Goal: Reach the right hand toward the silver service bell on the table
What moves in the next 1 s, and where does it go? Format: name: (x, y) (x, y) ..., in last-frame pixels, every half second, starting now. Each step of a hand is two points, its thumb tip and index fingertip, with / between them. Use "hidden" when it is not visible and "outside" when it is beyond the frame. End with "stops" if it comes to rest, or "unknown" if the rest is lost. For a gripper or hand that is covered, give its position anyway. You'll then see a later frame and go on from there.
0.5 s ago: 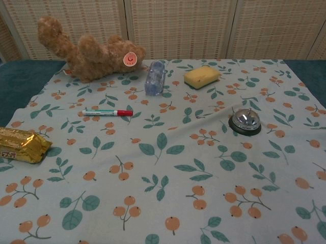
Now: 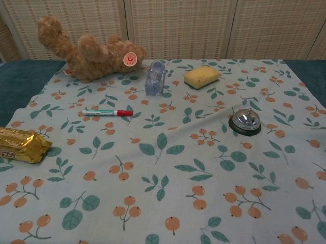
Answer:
silver and black robot hand: outside (280, 115)/(248, 103) (239, 117)/(215, 109)

